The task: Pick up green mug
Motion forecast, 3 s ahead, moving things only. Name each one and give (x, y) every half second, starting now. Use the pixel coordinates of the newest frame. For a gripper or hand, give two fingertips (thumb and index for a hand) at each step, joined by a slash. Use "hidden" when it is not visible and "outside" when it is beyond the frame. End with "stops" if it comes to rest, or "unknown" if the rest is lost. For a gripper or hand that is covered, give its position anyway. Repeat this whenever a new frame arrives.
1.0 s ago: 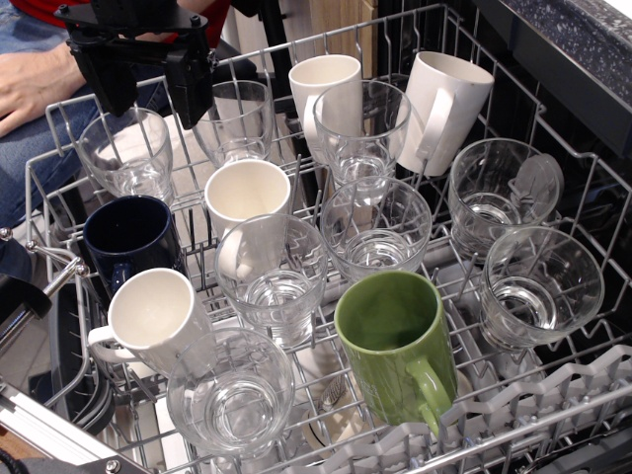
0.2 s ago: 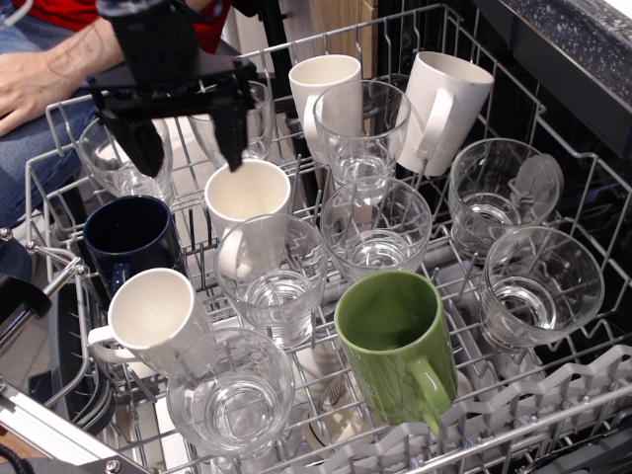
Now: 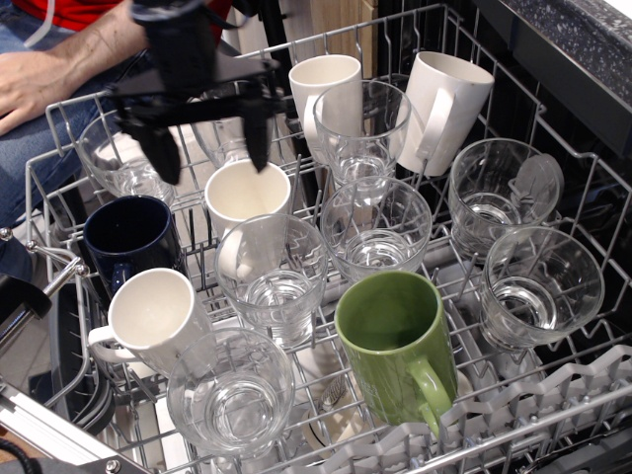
black robot gripper: (173, 184)/(260, 171) (244, 266)/(323, 249) (286, 336)/(357, 308) (317, 381)/(379, 340) (348, 410)/(400, 359) (362, 392)/(387, 363) (364, 389)/(381, 365)
human hand on the left: outside outside (2, 22)/(6, 43) (14, 14)/(14, 44) (16, 25)/(14, 55) (12, 14)/(17, 49) (8, 2)/(18, 14)
human hand on the right: outside (0, 98)/(0, 122) (4, 109)/(0, 142) (37, 132)/(14, 172) (57, 136)/(30, 167) (47, 130)/(21, 159) (26, 106)/(37, 134)

